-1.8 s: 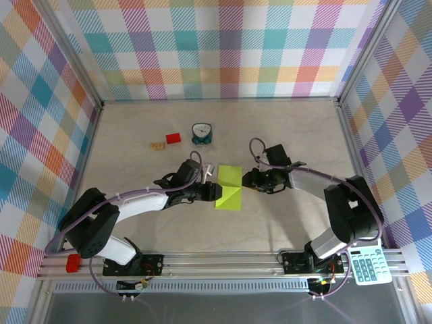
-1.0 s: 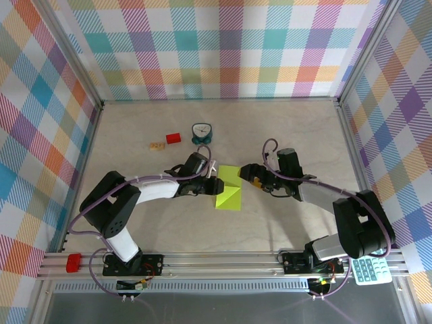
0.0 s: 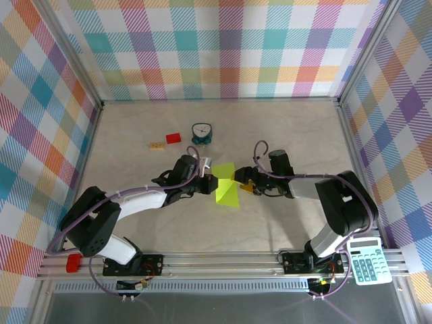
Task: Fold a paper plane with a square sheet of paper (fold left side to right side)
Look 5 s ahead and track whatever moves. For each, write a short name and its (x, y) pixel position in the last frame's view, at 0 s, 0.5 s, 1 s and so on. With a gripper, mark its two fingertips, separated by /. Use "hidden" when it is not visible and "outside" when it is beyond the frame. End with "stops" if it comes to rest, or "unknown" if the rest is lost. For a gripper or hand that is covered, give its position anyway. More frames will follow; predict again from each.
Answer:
lime green paper: (225, 185) (225, 185) (226, 186) (227, 186) (229, 174) (232, 158) (231, 151) (227, 152) (224, 152) (222, 151) (212, 156)
robot's left gripper: (217, 181)/(218, 181) (217, 182)/(217, 182) (213, 188)/(218, 189) (211, 186)/(217, 187) (195, 169)/(208, 171) (183, 167)/(198, 168) (199, 170)/(208, 168) (214, 161)/(219, 160) (217, 162)/(218, 162) (214, 163)/(214, 163) (202, 161)/(202, 161)
robot's right gripper: (232, 180)/(240, 186) (223, 175)/(230, 181) (223, 179)/(229, 183) (227, 185)/(227, 185) (231, 173)/(231, 173) (238, 154)/(238, 155) (238, 145)/(238, 145) (230, 148)/(230, 148) (229, 150)/(229, 150) (231, 152)/(234, 154) (247, 155)/(264, 158)

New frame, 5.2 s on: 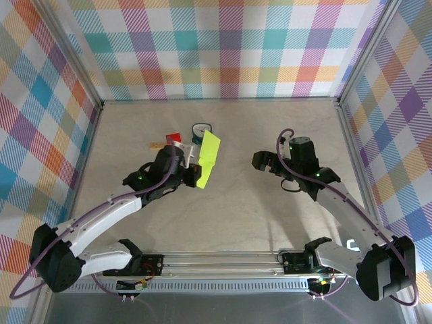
lime green paper: (207, 159) (201, 170) (201, 179) (207, 186) (214, 187) stops
robot's left gripper: (200, 169)/(200, 169) (196, 175)/(196, 175) (197, 184)/(197, 184) (211, 192)/(215, 194) (223, 192)/(236, 196) (218, 179)/(235, 180) (191, 171)/(211, 171) (175, 177)/(195, 173) (180, 181)/(198, 177) (192, 192)/(204, 188) (201, 192)/(209, 189)
robot's right gripper: (255, 160)/(276, 163) (268, 162)/(290, 165) (276, 162)/(299, 167) (271, 166)/(293, 171) (270, 169)/(292, 174) (269, 172)/(291, 177) (251, 173)/(268, 178) (223, 181)/(232, 183) (223, 184)/(226, 185) (224, 188)/(226, 188) (224, 188)/(226, 188)

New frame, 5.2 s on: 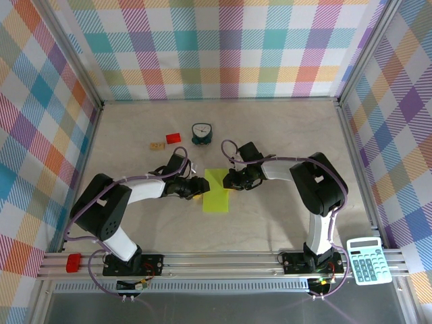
robot's right gripper: (224, 188)/(226, 188) (224, 188)/(226, 188) (225, 188)/(226, 188) (225, 188)/(226, 188) (224, 180)/(232, 179) (229, 183)/(242, 175) (227, 207)/(239, 192) (226, 214)/(236, 196) (209, 216)/(216, 198) (207, 207)/(210, 201) (211, 206)/(212, 206)

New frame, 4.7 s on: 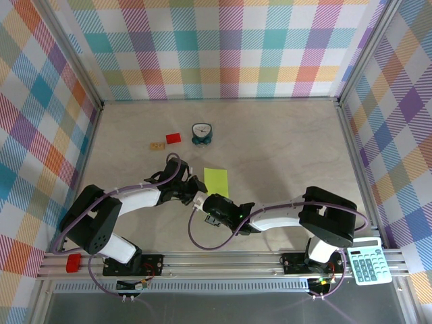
robot's left gripper: (206, 193)/(207, 192) (192, 186)/(199, 181) (204, 178)/(206, 177) (214, 184)/(214, 184) (215, 183)/(215, 183) stops
robot's right gripper: (209, 204)/(209, 204) (214, 204)/(214, 204) (212, 206)/(212, 206) (212, 206)/(212, 206) (216, 203)/(216, 203) (224, 200)/(224, 200) (226, 198)/(226, 198) stops

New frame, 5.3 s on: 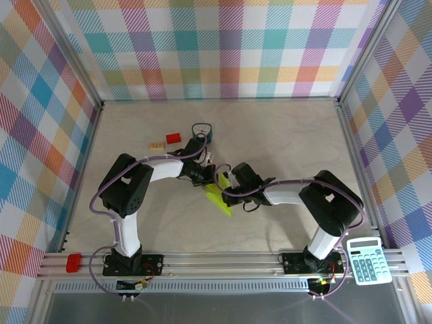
robot's left gripper: (217, 183)/(217, 183) (216, 179)/(217, 179) (205, 175)/(206, 174) (214, 191)/(215, 191) (215, 195)/(216, 195) stops
robot's right gripper: (225, 197)/(225, 197) (224, 197)/(225, 197) (224, 197)/(224, 197) (224, 197)/(224, 197) (224, 197)/(224, 197) (224, 197)/(224, 197) (225, 196)/(226, 195) (234, 191)/(235, 190) (222, 206)/(222, 206) (222, 208)/(222, 208) (223, 210)/(223, 210)

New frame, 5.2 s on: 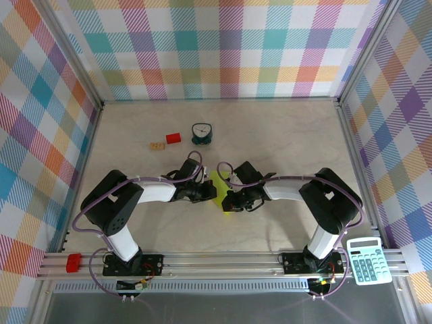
robot's left gripper: (216, 195)/(216, 195) (216, 195)/(216, 195) (216, 195)/(216, 195) (216, 195)/(216, 195) (216, 195)/(216, 195) (213, 196)/(213, 196) (218, 200)/(218, 200) (218, 198)/(218, 198) (217, 196)/(217, 196) (208, 187)/(208, 187) (200, 176)/(200, 176)

